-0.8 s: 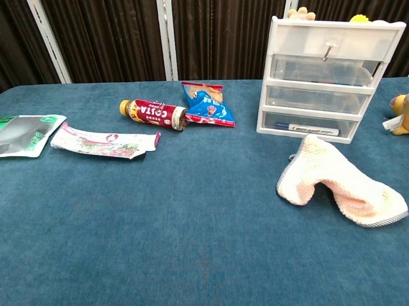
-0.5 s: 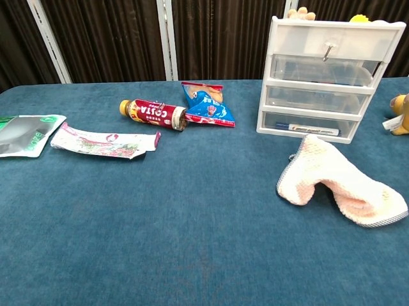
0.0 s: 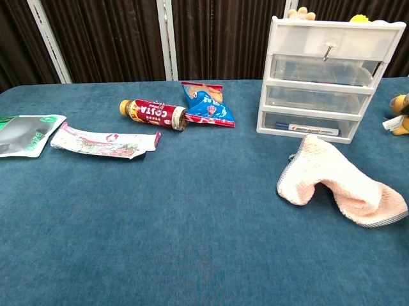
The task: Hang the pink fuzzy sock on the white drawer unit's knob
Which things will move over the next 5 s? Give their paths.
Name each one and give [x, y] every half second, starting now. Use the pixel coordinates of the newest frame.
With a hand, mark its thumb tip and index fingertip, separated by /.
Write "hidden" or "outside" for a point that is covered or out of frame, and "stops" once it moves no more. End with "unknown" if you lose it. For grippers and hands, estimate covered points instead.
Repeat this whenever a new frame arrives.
pink fuzzy cloth sock: [339, 181] [339, 181] [339, 182] [343, 187] [360, 118] [372, 94] [373, 85] [369, 80] [376, 81] [374, 88] [348, 113]
five-fingered robot hand: outside [341, 185]/[337, 132] [328, 198]/[335, 148] [322, 192]/[327, 153] [348, 127]/[351, 81] [357, 96]/[366, 55] [352, 77]/[371, 44] [345, 68]/[373, 37] [353, 71]/[380, 40] [352, 77]/[379, 48] [350, 113]/[364, 73]

